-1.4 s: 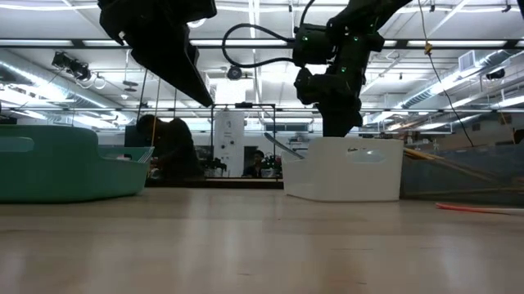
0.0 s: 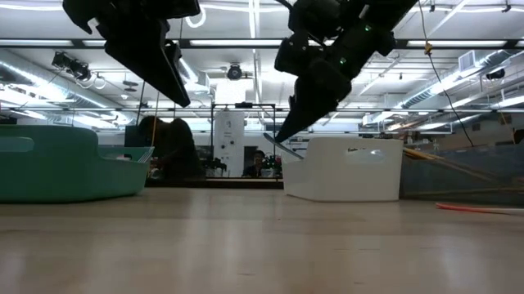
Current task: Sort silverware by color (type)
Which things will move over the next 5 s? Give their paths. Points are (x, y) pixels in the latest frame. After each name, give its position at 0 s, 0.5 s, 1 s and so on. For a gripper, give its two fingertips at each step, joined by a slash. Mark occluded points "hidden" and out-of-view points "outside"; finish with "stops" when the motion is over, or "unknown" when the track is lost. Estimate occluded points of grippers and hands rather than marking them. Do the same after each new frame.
teal-handled fork: (309, 162) (310, 161) (316, 155) (328, 143) (335, 131) (334, 116) (335, 118) (337, 135) (337, 159) hidden hidden
white plastic bin: (344, 170) (344, 170) (345, 170) (340, 170) (336, 170) (335, 170) (335, 170) (338, 170) (344, 170) (332, 169) (309, 168)
robot's left gripper: (187, 105)/(181, 101) (175, 84)/(168, 76) (174, 77)/(166, 68) (170, 76)/(159, 68) (170, 76)/(159, 69) (169, 77)/(158, 70) (179, 91)/(170, 89) (172, 124)/(158, 126) (157, 129)/(142, 132) (136, 97)/(117, 96) (106, 104)/(81, 103)
robot's right gripper: (279, 136)/(277, 139) (280, 171)/(278, 168) (280, 170)/(280, 169) (285, 138)/(285, 138) (293, 134)/(293, 134) (283, 106)/(283, 106) (288, 111)/(288, 111) (290, 136)/(291, 136) (292, 173)/(293, 173) (279, 178)/(279, 178) (266, 173)/(267, 173)

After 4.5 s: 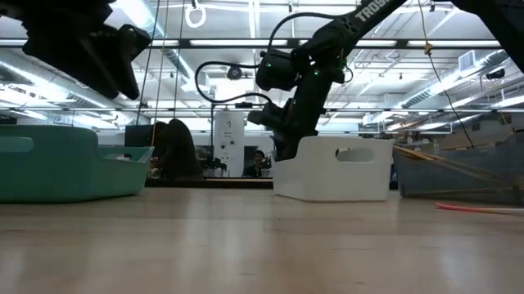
white plastic bin: (332, 169) (309, 168) stops
robot's left gripper: (136, 97)/(117, 96) (106, 104)/(81, 103) (76, 83)/(35, 82) (102, 98)/(69, 97) (130, 109)/(112, 104) (146, 98)/(132, 91) (160, 93)/(152, 87) (169, 93)/(163, 90) (174, 95)/(167, 94) (183, 101)/(179, 101) (184, 102)/(181, 102)
robot's right gripper: (279, 178)/(279, 178) (266, 173)/(267, 173) (259, 169)/(267, 173) (266, 131)/(276, 138) (264, 106)/(270, 115) (279, 79)/(276, 89) (312, 86)/(306, 98) (382, 116)/(377, 125) (499, 174)/(490, 177) outside outside

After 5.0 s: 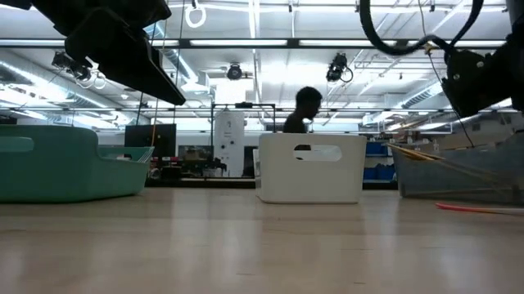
red-handled fork: (506, 211) (506, 211) (506, 211) (483, 192) (427, 174) (344, 145) (308, 117) (302, 109) (302, 105) (289, 98) (228, 84)
robot's left gripper: (184, 102)/(181, 102) (182, 104)/(178, 104) (181, 105)/(177, 106) (188, 95)/(182, 93) (211, 93)/(201, 95) (219, 64)/(204, 66) (259, 71)/(245, 83) (275, 86)/(264, 101) (262, 102)/(262, 103) (260, 106)/(259, 107) (209, 96)/(209, 97)
robot's right gripper: outside outside outside outside (436, 181)/(436, 181) (329, 146)/(329, 147) (295, 116)/(296, 118) (289, 99)/(289, 100) (285, 97)/(285, 98) (280, 89)/(283, 104) (277, 50)/(279, 75)

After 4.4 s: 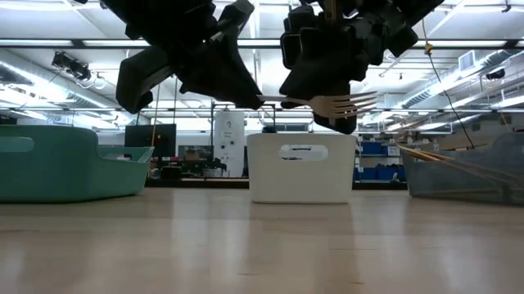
red-handled fork: (301, 101) (240, 87) (179, 76) (133, 84) (102, 98) (96, 98) (96, 103) (95, 121) (95, 132) (95, 129) (95, 126)
robot's left gripper: (261, 104)/(260, 105) (221, 107)/(220, 107) (162, 79)/(161, 80) (116, 85)/(115, 86) (85, 110)/(85, 110) (83, 103)/(83, 103) (85, 105)/(85, 105) (90, 125)/(90, 126) (87, 137)/(87, 137) (85, 137)/(85, 137) (85, 131)/(85, 131)
robot's right gripper: (282, 93)/(283, 102) (276, 54)/(278, 80) (281, 37)/(283, 58) (280, 51)/(283, 69) (275, 62)/(281, 76) (268, 53)/(276, 63) (267, 58)/(275, 67) (255, 68)/(263, 76) (252, 59)/(260, 69) stops

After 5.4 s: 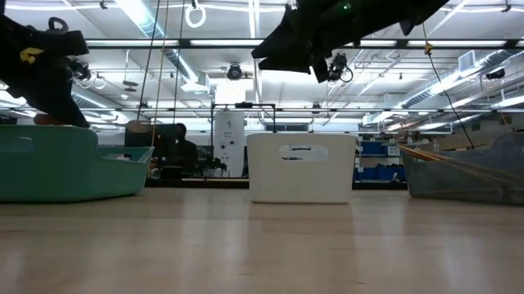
red-handled fork: (96, 125) (90, 135) (75, 130) (71, 134) (74, 140) hidden hidden hidden hidden hidden hidden
robot's left gripper: (88, 126)/(88, 126) (80, 139)/(80, 139) (76, 129)/(76, 129) (68, 135)/(68, 136) (64, 137)/(67, 137) (91, 115)/(92, 114) (124, 55)/(121, 53) (134, 18)/(132, 16) (127, 13)/(127, 12) (118, 24)/(118, 24) (110, 19)/(110, 19)
robot's right gripper: (254, 56)/(260, 67) (255, 60)/(261, 69) (257, 65)/(264, 73) (257, 64)/(264, 73) (257, 63)/(264, 71) (257, 61)/(264, 70) (253, 55)/(255, 64) (272, 32)/(273, 37) (319, 19)/(318, 24) (351, 16)/(350, 18) (376, 24)/(375, 26)

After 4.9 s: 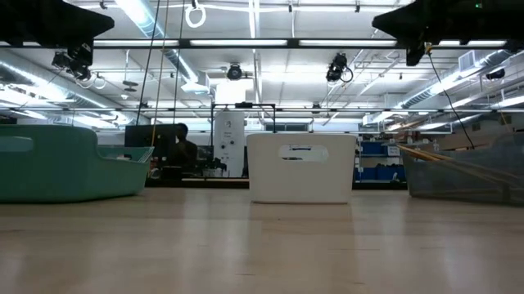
robot's left gripper: (113, 22)/(113, 22) (110, 25)/(110, 24) (100, 33)/(100, 32) (101, 42)/(100, 41) stops
robot's right gripper: (371, 21)/(371, 23) (388, 39)/(387, 41) (395, 47)/(394, 49) (391, 62)/(391, 64) stops

